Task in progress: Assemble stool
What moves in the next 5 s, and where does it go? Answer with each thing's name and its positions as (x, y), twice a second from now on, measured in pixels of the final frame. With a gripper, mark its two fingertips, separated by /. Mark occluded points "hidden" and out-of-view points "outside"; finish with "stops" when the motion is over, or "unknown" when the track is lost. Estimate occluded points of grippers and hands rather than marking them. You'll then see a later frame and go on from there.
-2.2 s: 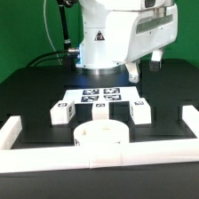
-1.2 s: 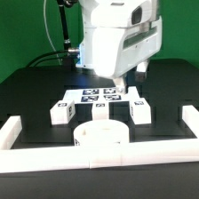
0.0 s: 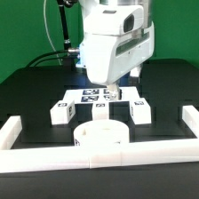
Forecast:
round white stool seat: (102, 136) (102, 136) (102, 136) (102, 136) (102, 136) (105, 136) (109, 136) (114, 136) (126, 136) (147, 135) (169, 134)
gripper: (117, 98)/(132, 87) (111, 106)/(126, 93) (108, 113)/(124, 99) (105, 125)/(121, 110) (105, 135)/(121, 119) (111, 135)/(121, 123) (116, 129)/(117, 128) (116, 129)/(117, 128) (140, 128)/(141, 127) (168, 126)/(168, 125) (175, 126)/(176, 124)

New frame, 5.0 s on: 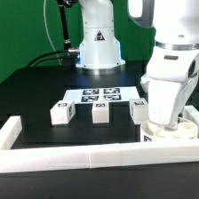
gripper: (175, 126)/(176, 124) (169, 130)/(176, 117) (164, 112)/(174, 99) (160, 109)/(171, 96) (143, 105)/(167, 97) (130, 103)/(160, 99) (128, 104)/(158, 100) (124, 107)/(154, 102) (124, 109)/(155, 103) (128, 111)/(159, 106) (128, 113)/(158, 108)

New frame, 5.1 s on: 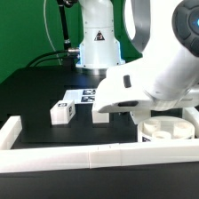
white stool leg with tags: (140, 110) (141, 110) (143, 110) (145, 109) (148, 105) (152, 95) (158, 93) (166, 84) (174, 81) (179, 88) (184, 95)
gripper: (127, 113)/(157, 110) (127, 117)/(158, 115) (137, 117)/(154, 116) (139, 114)/(154, 113) (143, 106)/(159, 104) (145, 90)/(162, 88) (153, 89)/(170, 87) (162, 71)/(180, 69) (165, 67)/(183, 64) (173, 82)/(192, 79) (177, 82)/(195, 80)

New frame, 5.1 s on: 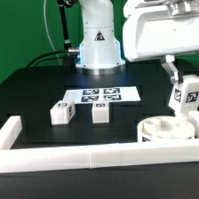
round white stool seat: (166, 133) (165, 133) (165, 133) (165, 132) (167, 132) (171, 132) stops
white stool leg with tags: (185, 97) (184, 99) (186, 101) (187, 103) (187, 105) (190, 105) stops
gripper: (181, 82)/outside (184, 85)/outside (183, 88)/outside (186, 87)/outside (187, 93)/outside (190, 91)/outside (189, 91)/outside (182, 92)/outside (182, 83)/outside (182, 83)/outside (177, 87)/outside

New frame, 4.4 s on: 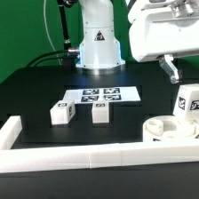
white stool leg with tags: (189, 105) (189, 105) (189, 105) (188, 106) (189, 106) (190, 105) (187, 106) (188, 105) (191, 103) (187, 104) (184, 105)
gripper: (182, 81)/outside (179, 86)/outside (176, 90)/outside (171, 94)/outside (182, 94)/(197, 90) (182, 93)/outside (179, 93)/outside (181, 92)/(197, 93) (194, 90)/outside (196, 90)/outside (188, 80)/outside

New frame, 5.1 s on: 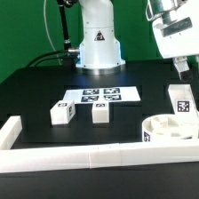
gripper: (188, 81)/outside (178, 78)/outside (176, 76)/outside (175, 80)/outside (179, 87)/outside (189, 93)/outside (182, 94)/(195, 86) (177, 97)/(191, 89) (177, 96)/(185, 91) (177, 94)/(193, 90) (176, 94)/(196, 91)

